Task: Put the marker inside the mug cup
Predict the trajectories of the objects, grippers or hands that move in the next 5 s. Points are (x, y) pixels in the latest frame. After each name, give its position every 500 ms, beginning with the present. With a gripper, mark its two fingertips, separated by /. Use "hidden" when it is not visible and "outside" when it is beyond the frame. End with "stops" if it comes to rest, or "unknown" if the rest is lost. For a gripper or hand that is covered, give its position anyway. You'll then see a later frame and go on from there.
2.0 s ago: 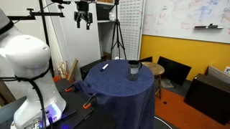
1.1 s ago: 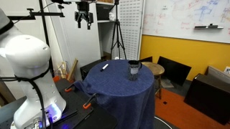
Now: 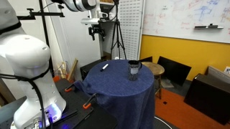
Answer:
gripper: (103, 41)/(95, 40) (103, 48)/(94, 46) (103, 51)/(95, 50) (103, 52)/(95, 50) (105, 55)/(97, 54) (105, 61)/(98, 59) (107, 62)/(101, 60) (108, 64)/(101, 62) (109, 65)/(101, 63) (110, 66)/(103, 64) (111, 67)/(103, 65)

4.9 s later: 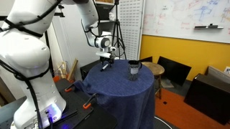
white marker with black cap: (104, 67) (104, 67) (105, 68) (106, 67) (106, 66) (108, 62) (112, 58) (117, 54) (121, 50) (126, 48) (131, 46)
gripper: (111, 67)/(103, 65) (110, 67)/(104, 66) (109, 67)/(107, 66) (109, 67)/(107, 66) (109, 65)/(107, 65) (112, 61)/(110, 61) (116, 57)/(115, 57) (120, 51)/(118, 52) (125, 47)/(123, 47) (130, 45)/(128, 45) (134, 43)/(133, 43)

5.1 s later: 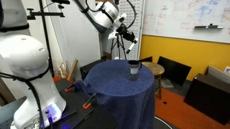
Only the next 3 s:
white marker with black cap: (132, 46) (135, 46) (136, 48) (136, 51) (136, 52) (136, 53) hidden
gripper: (136, 43)/(134, 43) (138, 43)/(137, 43) (139, 45)/(138, 45) (140, 47)/(139, 47) (139, 48)/(138, 48) (139, 50)/(139, 50) (140, 51)/(138, 50)

